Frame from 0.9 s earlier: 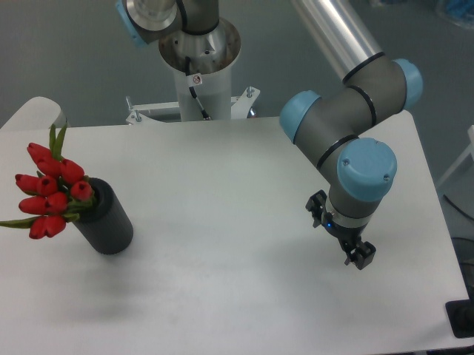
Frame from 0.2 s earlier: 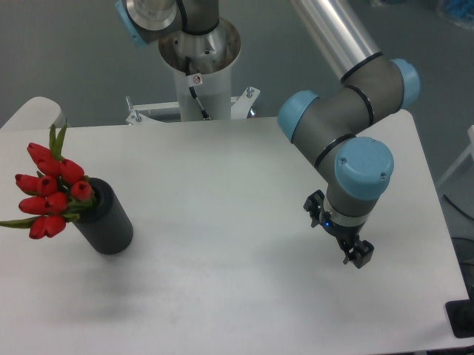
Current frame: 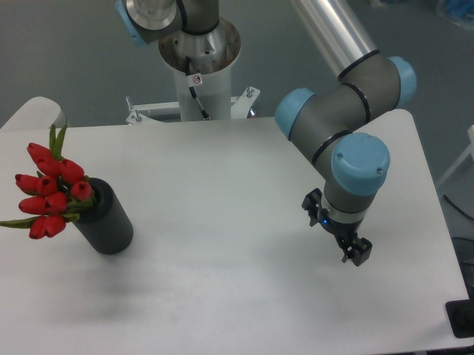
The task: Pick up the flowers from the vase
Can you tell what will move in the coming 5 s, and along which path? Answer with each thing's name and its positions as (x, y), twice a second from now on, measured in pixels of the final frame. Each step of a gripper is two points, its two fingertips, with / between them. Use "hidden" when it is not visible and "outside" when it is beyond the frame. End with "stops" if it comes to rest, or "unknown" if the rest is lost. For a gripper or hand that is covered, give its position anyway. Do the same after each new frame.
bouquet of red tulips: (54, 192) (54, 192) (54, 192) (54, 192) (54, 192) (54, 192) (52, 192) (46, 190) (46, 184) (48, 175) (53, 160)
gripper: (346, 257)/(315, 224) (316, 253)/(288, 219) (245, 232)/(220, 197) (178, 216)/(157, 179) (123, 212)/(103, 170) (93, 209)/(78, 167) (76, 218)/(60, 176) (62, 204)/(60, 200) (62, 198)/(62, 198) (57, 189)/(57, 189) (57, 175)/(57, 175)

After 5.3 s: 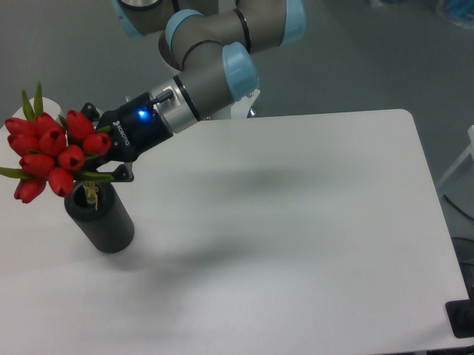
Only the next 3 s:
bouquet of red tulips: (56, 152) (69, 142) (84, 132) (144, 176) (217, 233) (267, 255) (297, 258)
gripper: (58, 171)/(58, 171) (66, 160)/(66, 160) (75, 154)/(75, 154) (141, 200)/(141, 200) (225, 250)/(225, 250) (280, 257)/(280, 257) (309, 249)/(309, 249)

